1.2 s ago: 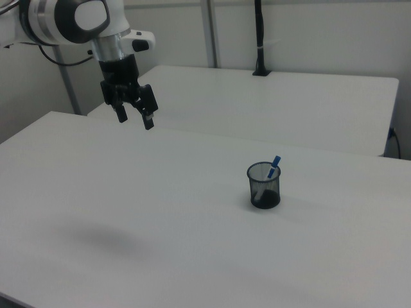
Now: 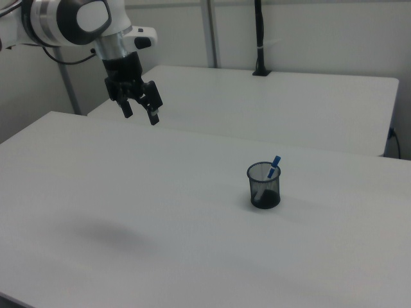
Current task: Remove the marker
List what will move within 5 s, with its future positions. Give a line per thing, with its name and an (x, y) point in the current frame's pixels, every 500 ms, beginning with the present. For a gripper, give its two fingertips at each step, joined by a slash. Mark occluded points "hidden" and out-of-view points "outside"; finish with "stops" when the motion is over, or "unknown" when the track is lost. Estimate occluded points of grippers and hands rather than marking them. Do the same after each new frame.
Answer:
blue and white marker: (268, 178) (268, 178) (268, 178) (268, 178) (267, 179) (267, 179) (266, 176) (263, 158) (260, 139) (238, 141) (202, 160)
gripper: (156, 122)/(132, 116) (188, 122)/(165, 114) (242, 137)/(219, 129) (277, 149)/(254, 140) (291, 163)/(268, 152) (294, 170)/(273, 158) (287, 165)/(279, 160) (285, 161)/(281, 159) (286, 120)/(282, 118) (254, 116)/(250, 114) (211, 138)/(207, 137)

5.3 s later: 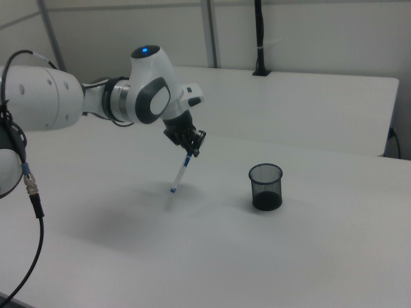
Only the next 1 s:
blue and white marker: (182, 170) (188, 182) (194, 195)
gripper: (197, 155)/(193, 154) (198, 172)/(191, 171) (203, 154)/(178, 151)

